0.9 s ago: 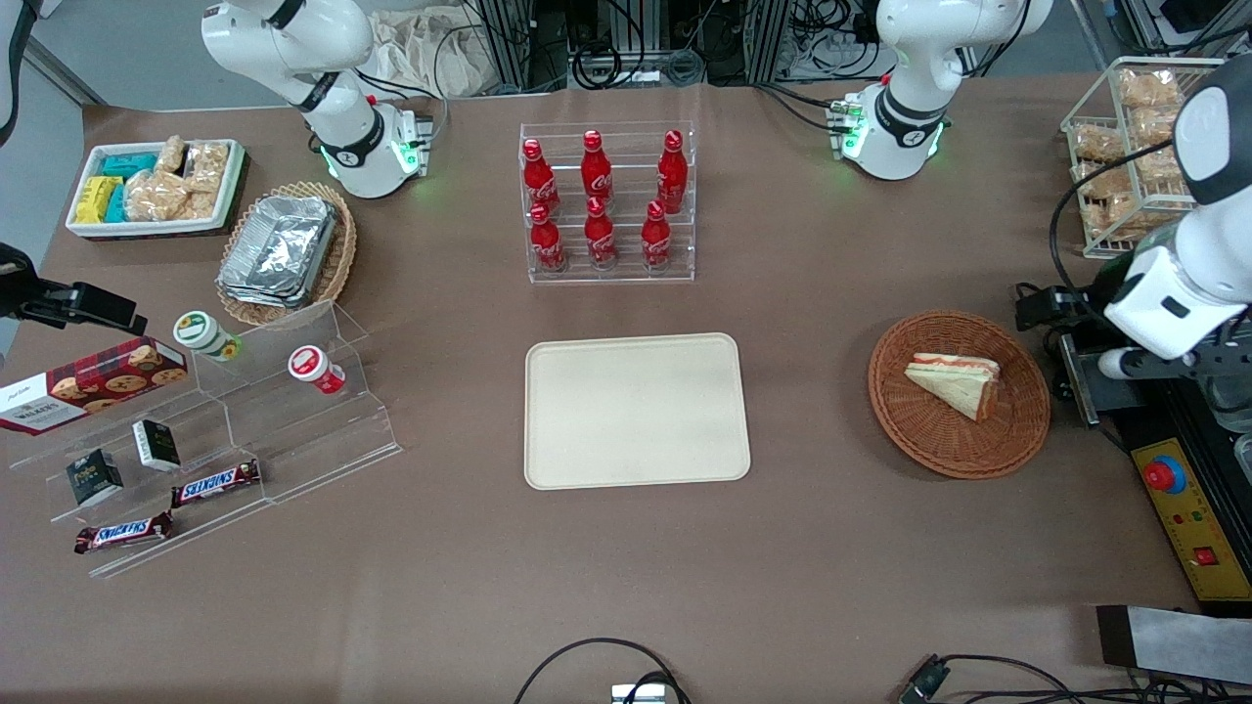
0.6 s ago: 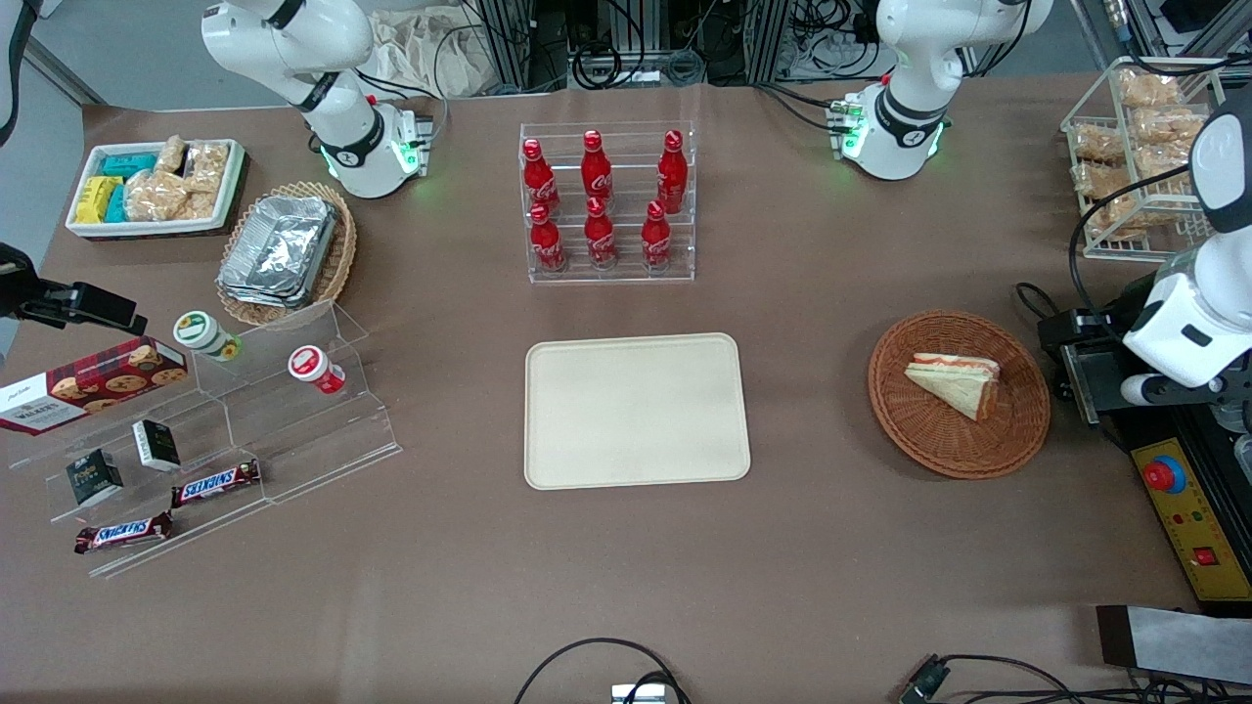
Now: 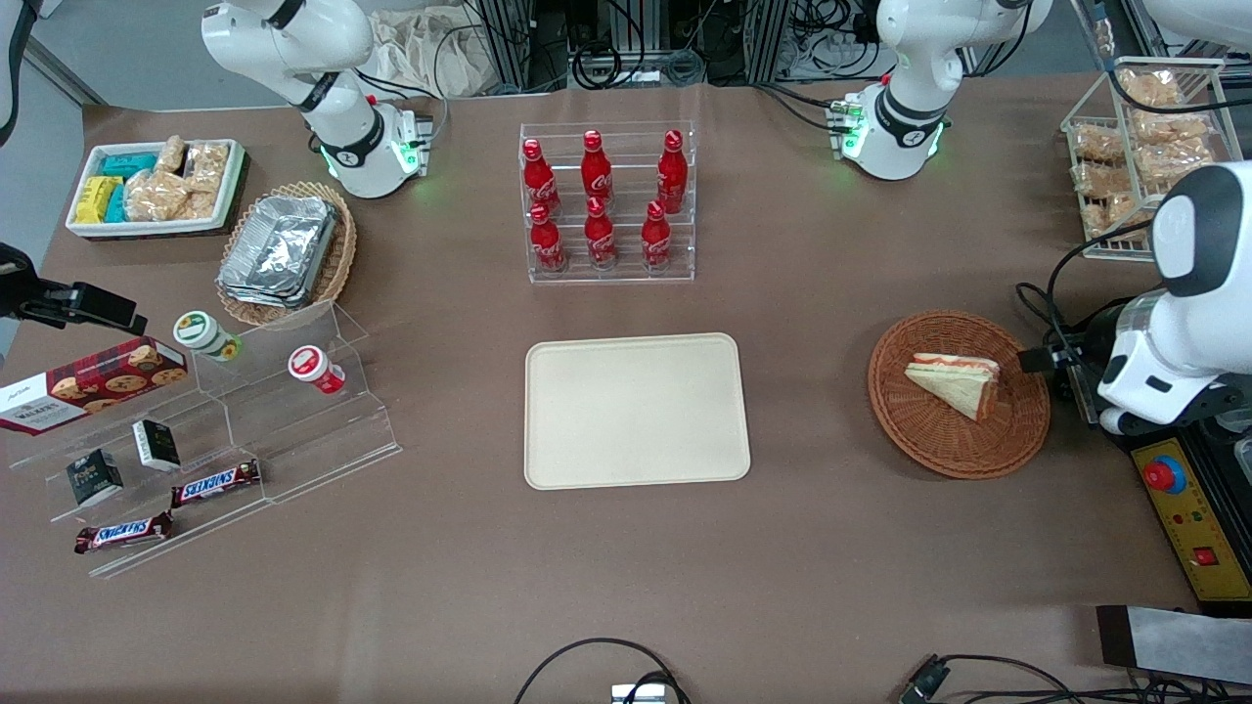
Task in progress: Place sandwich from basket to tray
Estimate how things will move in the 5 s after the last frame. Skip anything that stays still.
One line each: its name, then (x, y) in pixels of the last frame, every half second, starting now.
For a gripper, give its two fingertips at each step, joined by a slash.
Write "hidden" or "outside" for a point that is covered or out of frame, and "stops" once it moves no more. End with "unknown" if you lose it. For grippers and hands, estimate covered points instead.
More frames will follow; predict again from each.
wrapped triangular sandwich: (955, 383) (955, 383) (955, 383) (955, 382) (956, 378) (956, 375) (971, 369) (993, 368) (860, 379) hidden hidden
gripper: (1025, 359)/(1090, 339) (987, 381)/(1033, 349) (986, 377)/(1025, 343) (975, 381)/(1012, 347) (967, 386)/(1002, 352) (967, 381)/(984, 363) (990, 368)/(999, 361) (1017, 365)/(1028, 362) (866, 374)/(878, 373) (732, 401)/(742, 402) (708, 405)/(717, 406)

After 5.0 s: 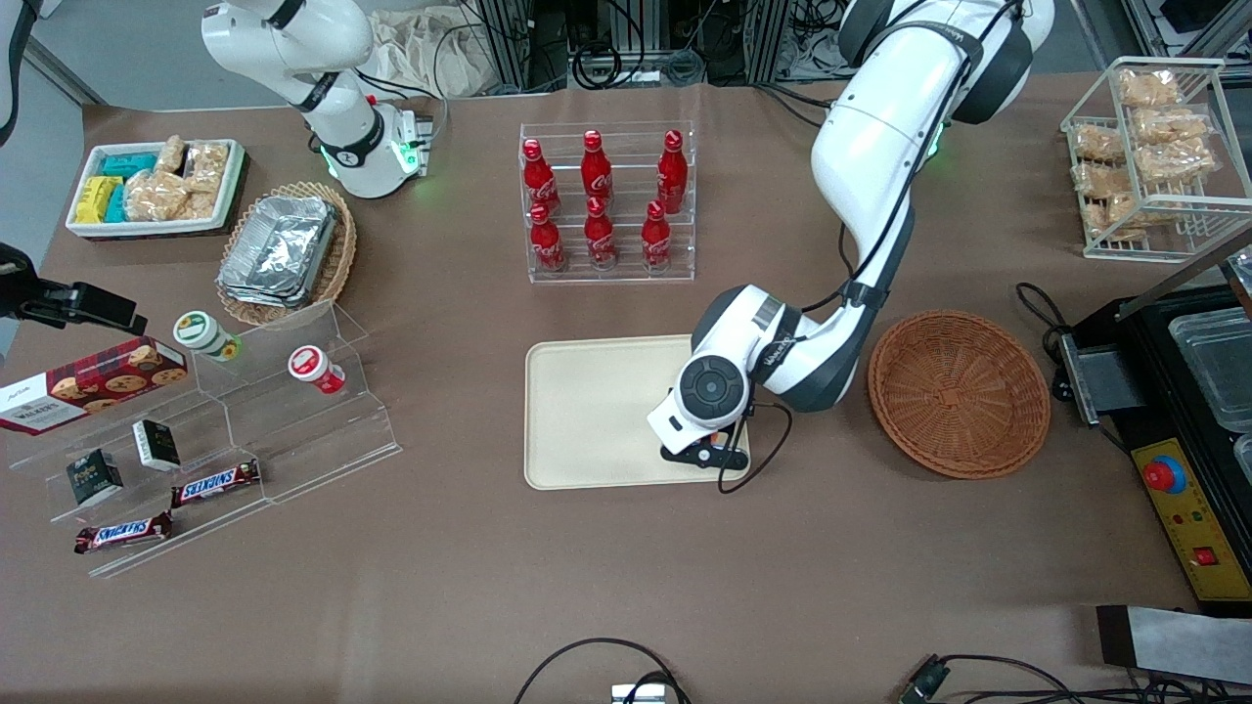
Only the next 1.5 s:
gripper: (708, 405)/(717, 406) (701, 397)/(747, 402) (774, 365)/(839, 365) (852, 321)/(918, 321)

